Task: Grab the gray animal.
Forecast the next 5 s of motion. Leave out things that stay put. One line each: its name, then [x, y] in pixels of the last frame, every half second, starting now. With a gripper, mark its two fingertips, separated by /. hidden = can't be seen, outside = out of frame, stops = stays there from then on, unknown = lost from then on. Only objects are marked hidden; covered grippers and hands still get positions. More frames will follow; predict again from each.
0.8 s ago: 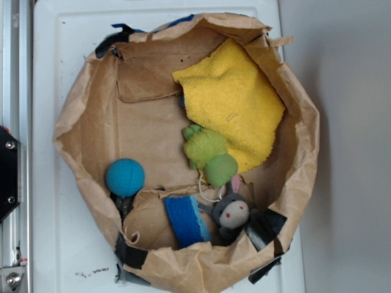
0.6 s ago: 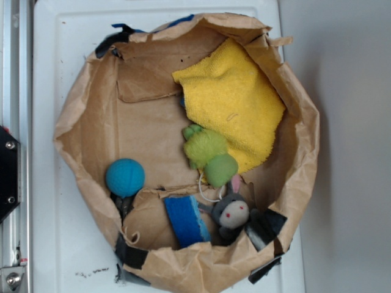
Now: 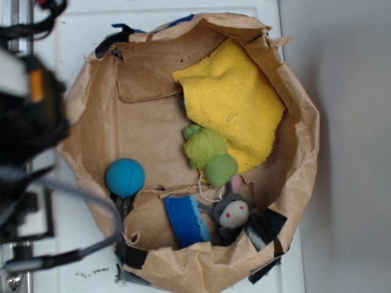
blue sponge: [187, 222] [187, 222] hidden hidden [187, 222] [187, 222] [187, 222] [187, 222] [191, 220] [197, 218] [179, 214]
robot's right gripper: [43, 115]/[46, 212] [144, 98]/[131, 187] [210, 157]/[186, 231] [226, 149]/[198, 217] [223, 145]/[196, 210] [224, 140]/[197, 196] [241, 180]/[211, 231] [244, 213]/[209, 262] [253, 219]/[220, 266] [256, 214]/[228, 258] [250, 209]/[229, 246]

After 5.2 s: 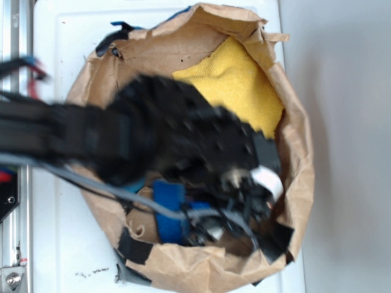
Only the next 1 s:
gray plush animal: hidden [184, 159] [170, 151]
blue sponge: [169, 212] [150, 162] [140, 142]
robot's right gripper: [240, 191]/[219, 230] [201, 143]/[187, 190] [186, 131]/[178, 185]

